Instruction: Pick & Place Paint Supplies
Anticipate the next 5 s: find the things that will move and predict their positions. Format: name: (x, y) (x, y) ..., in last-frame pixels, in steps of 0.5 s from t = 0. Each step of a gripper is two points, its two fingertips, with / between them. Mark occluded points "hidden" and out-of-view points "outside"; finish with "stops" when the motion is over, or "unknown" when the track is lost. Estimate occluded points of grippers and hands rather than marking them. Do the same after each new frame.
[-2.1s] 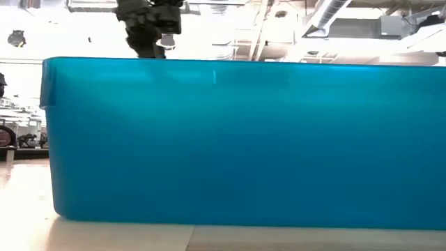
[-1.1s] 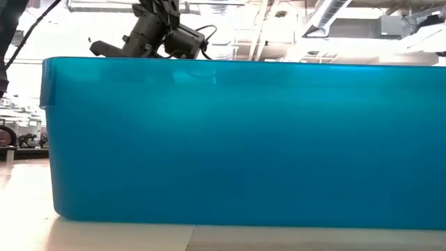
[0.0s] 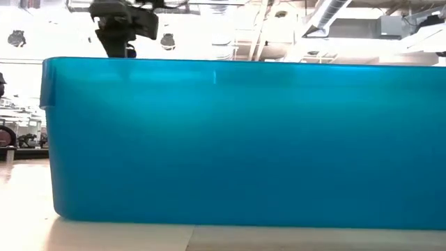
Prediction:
robot's left gripper: (127, 83)/(124, 76) (118, 101)/(113, 98) (118, 109)/(114, 106) (115, 121)/(110, 119) (115, 119)/(112, 118) (172, 71)/(172, 67) (226, 65)/(227, 62) (238, 86)/(241, 83) (243, 102)/(247, 99) (238, 106)/(241, 104) (236, 107)/(239, 105)

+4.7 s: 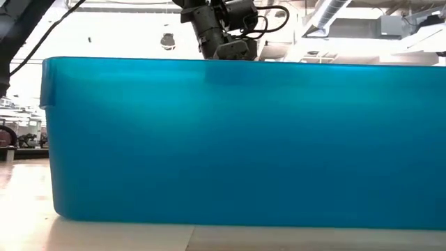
robot's left gripper: (235, 107)/(238, 105) (238, 106)/(241, 103) (239, 105)/(241, 102) (237, 106)/(240, 105) (236, 117)/(239, 116) (237, 117)/(240, 115) (238, 116)/(241, 114) (235, 113)/(239, 112) (237, 115)/(240, 114) stops

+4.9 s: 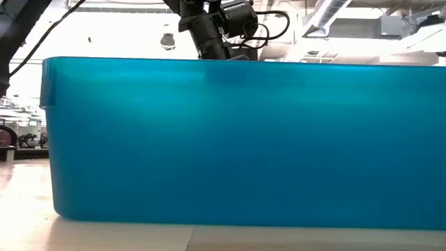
robot's left gripper: (237, 117)/(241, 116) (237, 117)/(241, 116) (234, 102)/(238, 100) (222, 42)/(226, 37) (185, 35)/(185, 31) (156, 61)/(156, 61) (130, 67)/(130, 67) (118, 74)/(118, 74) (110, 59)/(110, 59) (110, 55)/(110, 55) (112, 42)/(112, 42)

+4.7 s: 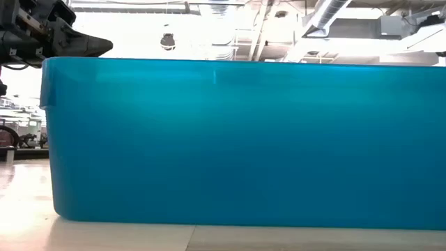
robot's right gripper: outside outside (360, 10)/(346, 29) (366, 38)/(352, 51) (374, 50)/(358, 63) (368, 57)/(354, 68) stops

